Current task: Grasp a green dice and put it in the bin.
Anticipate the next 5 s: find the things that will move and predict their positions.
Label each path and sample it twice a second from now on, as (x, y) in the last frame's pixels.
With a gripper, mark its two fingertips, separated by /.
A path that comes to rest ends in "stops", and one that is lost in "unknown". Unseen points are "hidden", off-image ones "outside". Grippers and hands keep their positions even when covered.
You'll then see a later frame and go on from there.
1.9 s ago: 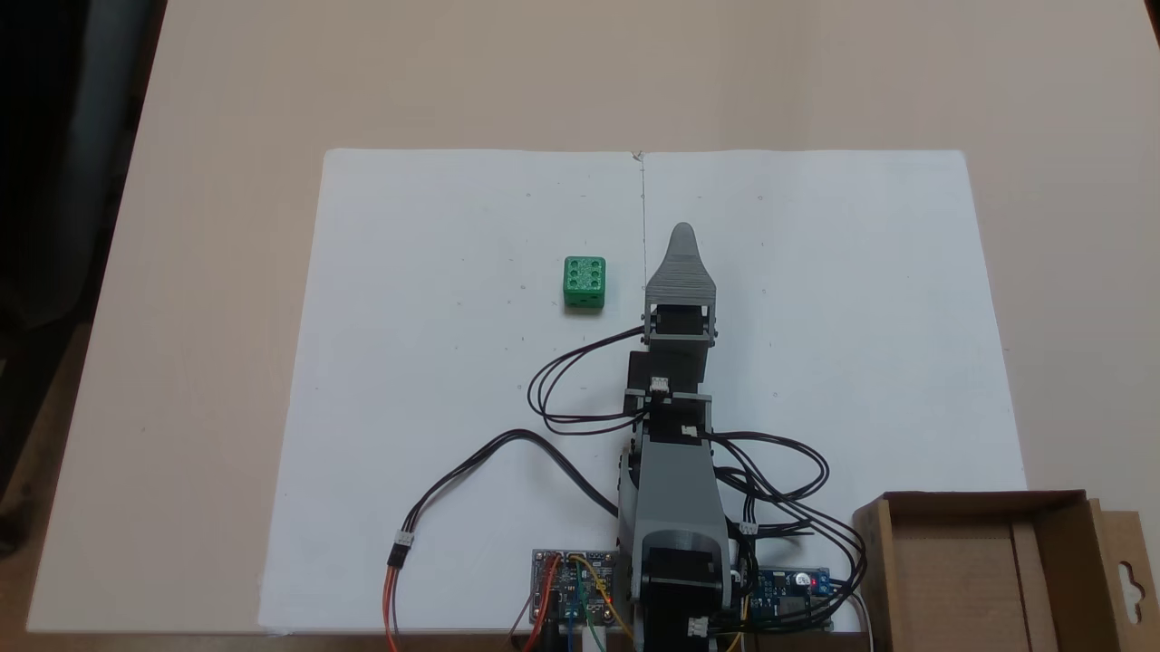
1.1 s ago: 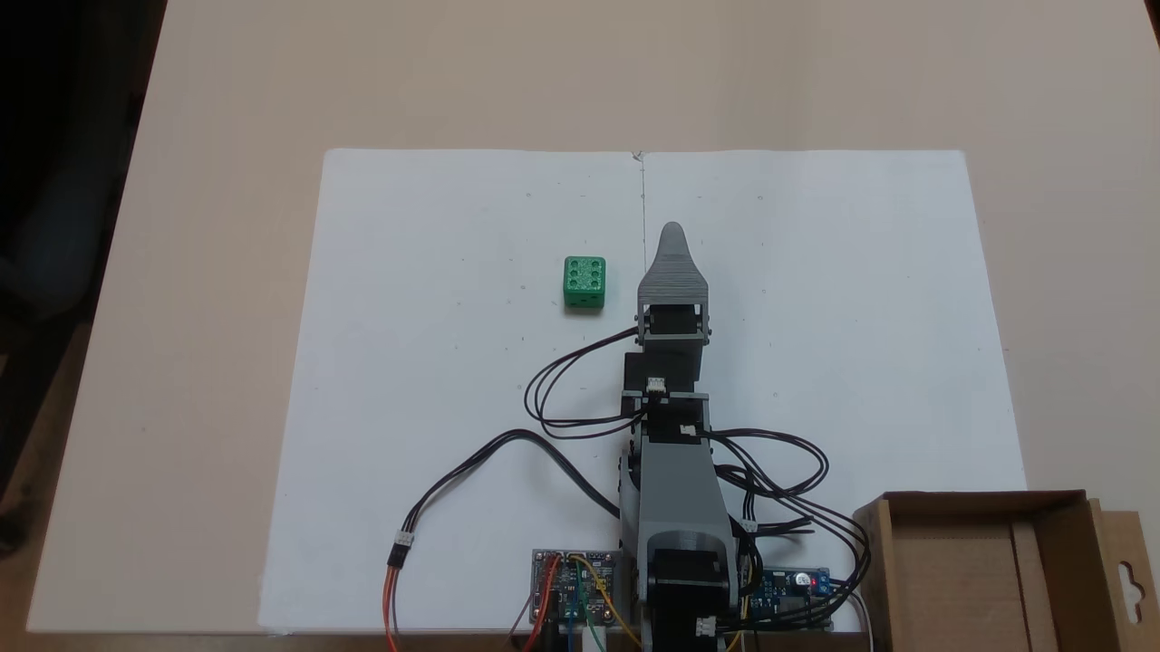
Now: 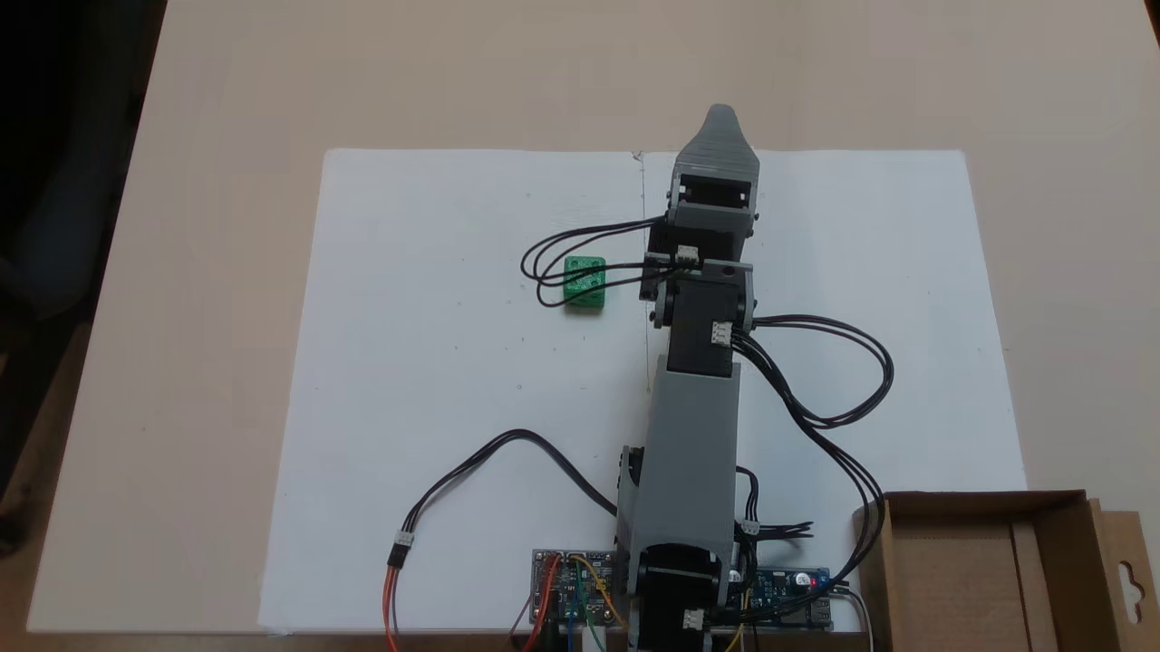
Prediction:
gripper: (714, 74)/(702, 141) (671, 160)/(675, 232) (595, 196)/(625, 256) (546, 207)/(587, 255) (541, 204)/(581, 251) (541, 220)/(581, 264) (541, 230)/(579, 272) (542, 242)/(579, 283) (537, 256)/(576, 294) (550, 273)/(571, 293) (545, 228)/(566, 249)

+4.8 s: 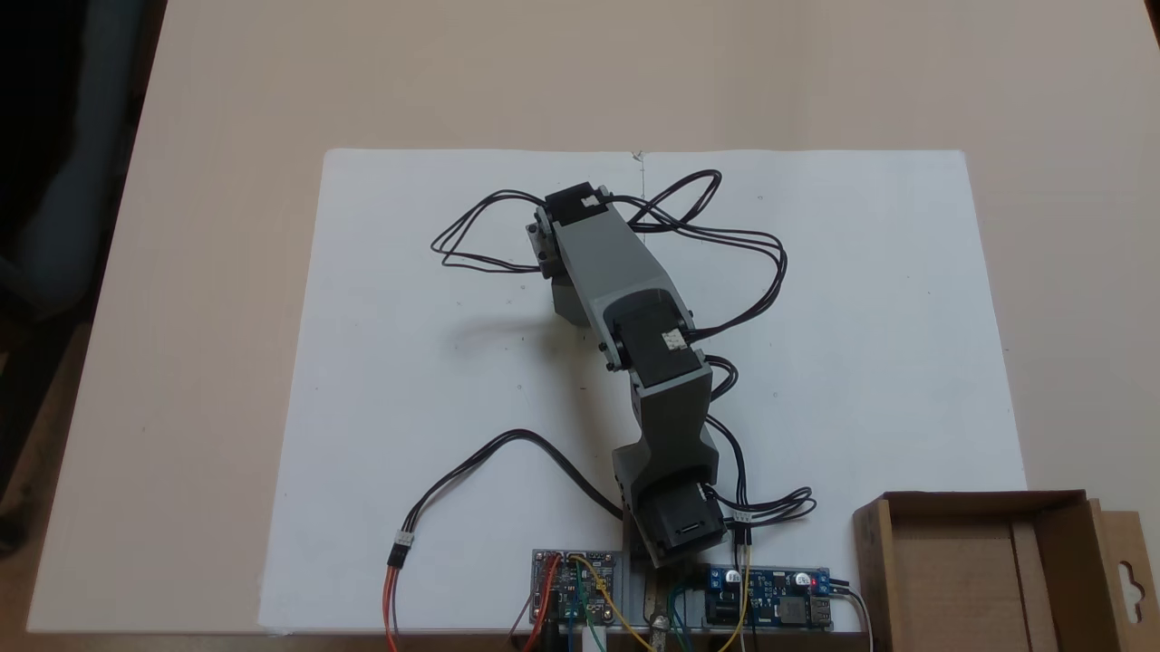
gripper: (550, 273)/(571, 293) (529, 150)/(553, 176) (828, 151)/(819, 187) (1086, 509)/(1038, 494) (1080, 568)/(1031, 542) (1118, 603)/(1028, 554) (1146, 466)/(1046, 461) (970, 146)/(909, 209) (716, 33)/(704, 116) (685, 108)/(678, 182) (693, 117)/(684, 184)

